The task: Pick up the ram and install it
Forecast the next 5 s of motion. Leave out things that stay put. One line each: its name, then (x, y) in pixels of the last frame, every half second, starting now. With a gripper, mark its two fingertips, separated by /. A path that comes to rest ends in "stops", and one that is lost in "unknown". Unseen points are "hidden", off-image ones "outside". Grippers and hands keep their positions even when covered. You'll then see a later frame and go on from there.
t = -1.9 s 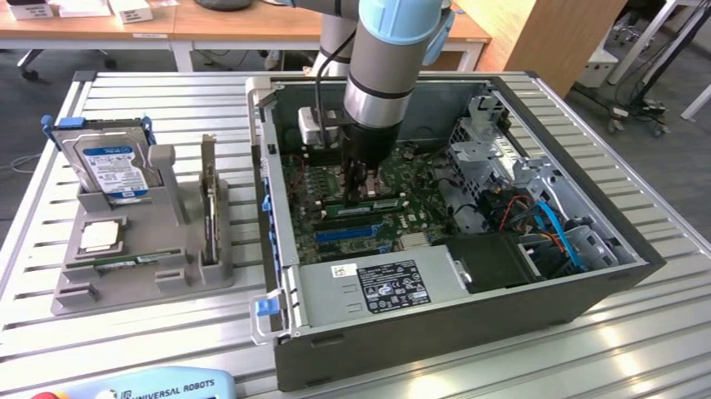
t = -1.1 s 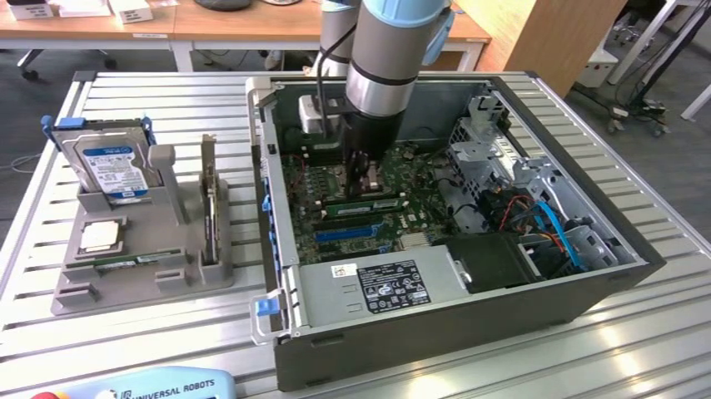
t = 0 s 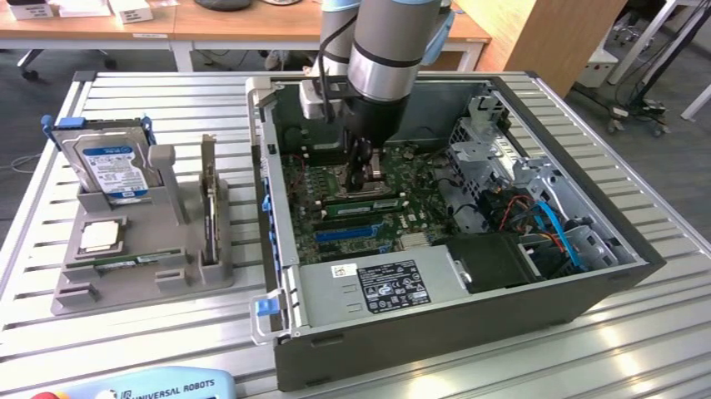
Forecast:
gripper: (353, 188)/(353, 188) (354, 188)/(354, 188) (361, 187)/(361, 187) (372, 186)/(372, 186) stops

